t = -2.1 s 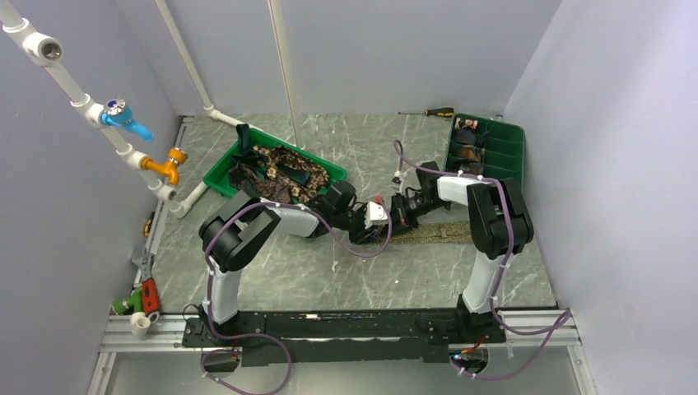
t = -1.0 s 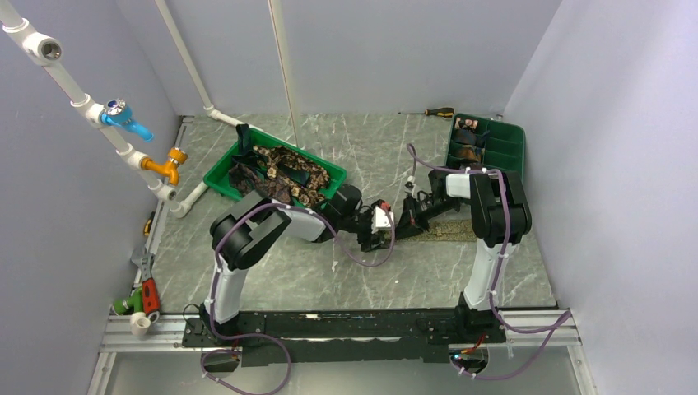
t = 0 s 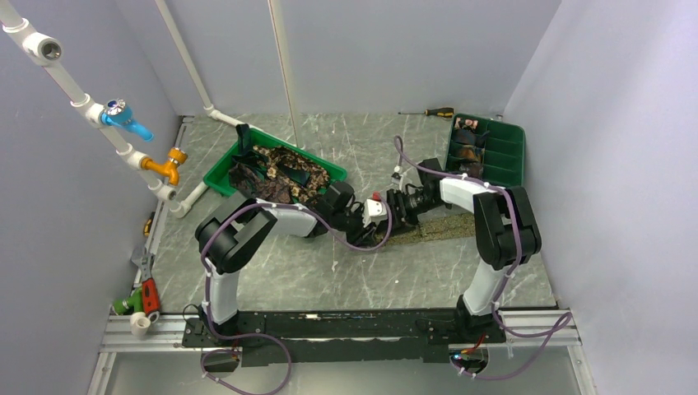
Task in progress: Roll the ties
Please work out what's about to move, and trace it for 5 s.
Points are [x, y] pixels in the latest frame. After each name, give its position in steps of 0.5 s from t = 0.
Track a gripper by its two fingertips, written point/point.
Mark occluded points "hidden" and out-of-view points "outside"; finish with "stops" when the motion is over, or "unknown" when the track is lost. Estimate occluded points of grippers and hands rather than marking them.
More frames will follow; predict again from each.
robot's left gripper: [375, 236]/[376, 244] [374, 233]/[376, 250] [374, 225]/[376, 248] [391, 232]/[393, 242] [385, 235]/[386, 244] [384, 235]/[385, 244] [381, 228]/[382, 248] [389, 225]/[390, 245] [390, 234]/[390, 243] [380, 241]/[378, 250] [371, 238]/[372, 247]
robot's right gripper: [377, 231]/[386, 234] [382, 234]/[383, 234] [391, 237]/[391, 237] [391, 237]/[391, 237] [387, 231]/[395, 233] [381, 235]/[381, 236] [396, 236]/[396, 236] stops

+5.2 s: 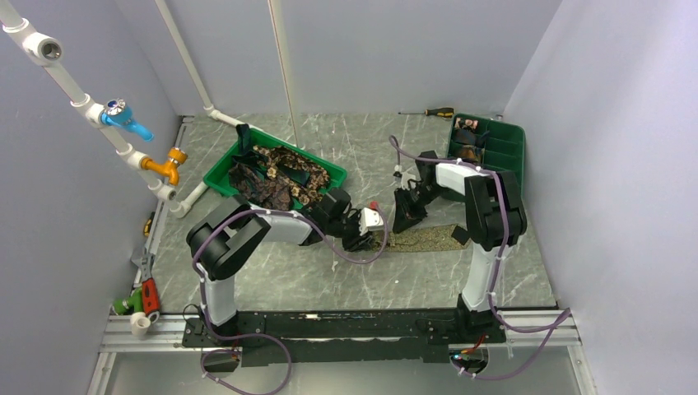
robot's left gripper: [370, 238]/[372, 247] [372, 238]/[373, 247] [373, 235]/[374, 248] [371, 232]/[373, 258] [389, 230]/[389, 251] [391, 237]/[392, 247] [388, 236]/[389, 245] [386, 235]/[387, 245] [386, 230]/[387, 251] [395, 227]/[394, 250] [403, 233]/[402, 243]
robot's right gripper: [394, 230]/[396, 230] [378, 230]/[388, 234] [383, 239]/[383, 239] [393, 243]/[393, 243] [393, 243]/[393, 243] [394, 240]/[398, 241] [384, 228]/[393, 231] [385, 236]/[385, 236] [395, 239]/[395, 240] [406, 240]/[406, 240] [405, 238]/[405, 238]

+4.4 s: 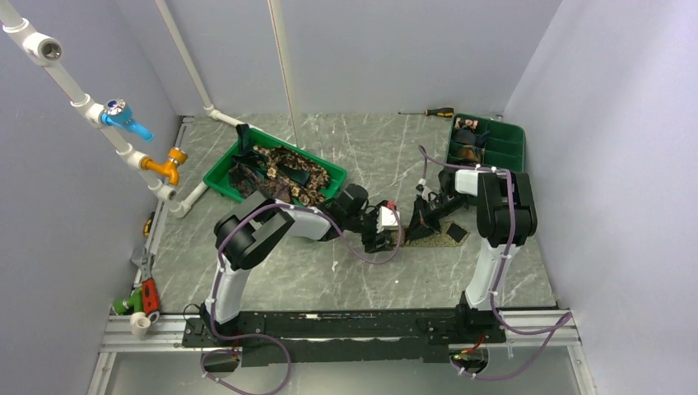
olive patterned tie: [424, 235] [431, 235] [417, 231] [411, 230] [409, 230] [409, 230] [414, 229] [409, 231] stops
robot's left gripper: [393, 227]/[392, 249] [404, 231]/[403, 244] [381, 234]/[382, 244] [380, 233]/[382, 243] [379, 228]/[382, 249] [385, 221]/[390, 245] [399, 224]/[404, 239] [387, 229]/[389, 240] [387, 229]/[389, 240] [385, 226]/[388, 244] [387, 223]/[390, 246]
robot's right gripper: [405, 240]/[405, 240] [406, 238]/[406, 238] [392, 229]/[403, 231] [386, 229]/[386, 229] [394, 231]/[394, 231] [397, 233]/[397, 233] [396, 233]/[396, 233] [398, 229]/[406, 231] [378, 229]/[387, 231] [391, 231]/[391, 231] [404, 235]/[404, 235]

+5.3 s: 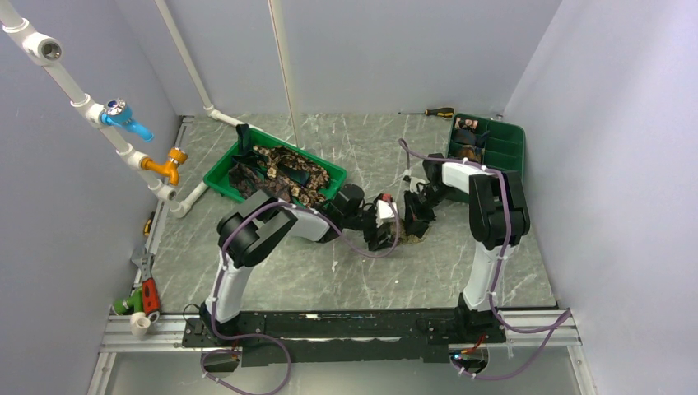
robot's right gripper: [404, 235]/[404, 235] [400, 234]/[403, 234] [388, 223]/[398, 227] [392, 229]/[392, 229] [398, 230]/[398, 230] [401, 228]/[410, 232] [400, 221]/[416, 228] [392, 225]/[401, 231] [396, 228]/[396, 228] [394, 228]/[395, 229] [399, 225]/[400, 226]

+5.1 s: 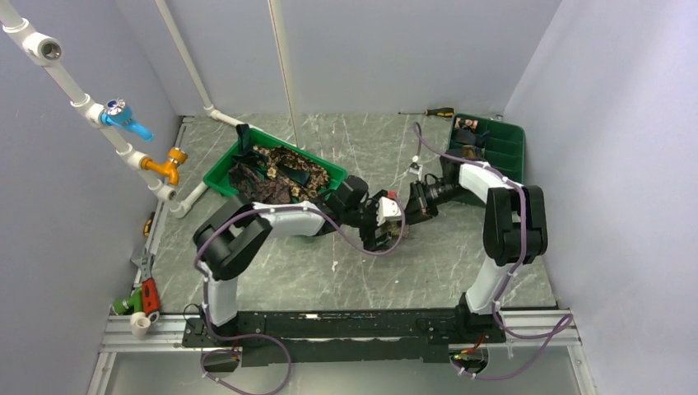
olive patterned tie: [396, 226] [451, 175] [492, 164] [526, 167] [516, 173] [502, 185] stops
robot's left gripper: [389, 219]/[391, 247] [360, 198]/[364, 230] [348, 203]/[355, 232] [348, 204]/[354, 233] [349, 206]/[355, 234] [347, 206]/[354, 234] stops
robot's right gripper: [401, 224]/[401, 224] [454, 171]/[455, 171] [508, 162]/[509, 161] [534, 167]/[534, 166] [522, 172]/[523, 171] [511, 183]/[511, 182] [508, 187]/[508, 187] [503, 194]/[504, 190] [503, 193]/[504, 178] [504, 185]/[504, 182] [500, 191]/[500, 188]

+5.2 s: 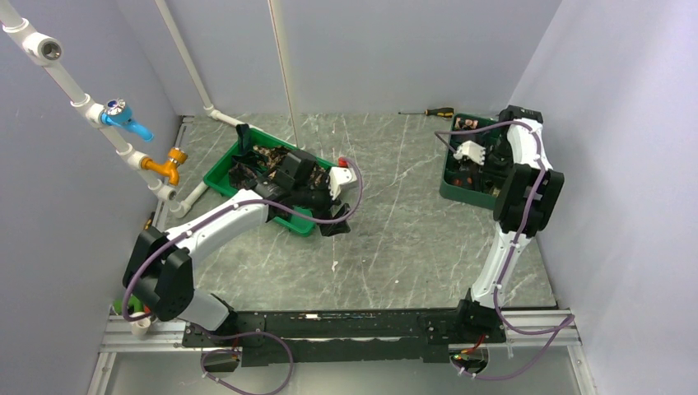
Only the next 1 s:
robot's left gripper: [341, 204]/[350, 229] [321, 161]/[339, 185] [264, 194]/[289, 210]
robot's right gripper: [499, 189]/[500, 182] [492, 146]/[514, 119] [433, 196]/[458, 185]

